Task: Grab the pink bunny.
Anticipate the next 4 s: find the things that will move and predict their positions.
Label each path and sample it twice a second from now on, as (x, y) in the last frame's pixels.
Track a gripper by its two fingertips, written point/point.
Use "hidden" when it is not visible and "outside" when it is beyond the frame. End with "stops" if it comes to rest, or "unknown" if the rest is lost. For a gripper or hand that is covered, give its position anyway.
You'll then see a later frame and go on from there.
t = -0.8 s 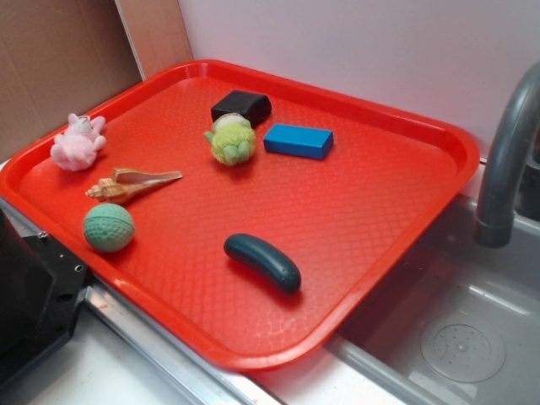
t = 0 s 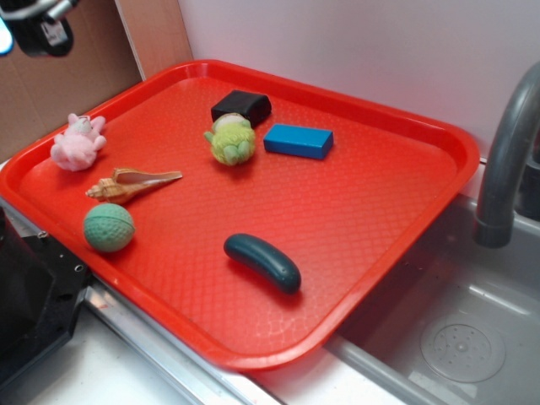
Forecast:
pink plush bunny: (78, 143) (78, 143) (78, 143) (76, 143) (71, 143) (67, 143) (92, 148) (105, 153) (104, 158)
robot's right gripper: (9, 46)/(57, 46) (22, 93)/(73, 87) (30, 104)/(81, 100) (79, 127)/(126, 130) (96, 138)/(122, 138) (81, 91)/(94, 92) (73, 108)/(106, 108) (81, 130)/(121, 130) (117, 152)/(152, 158)

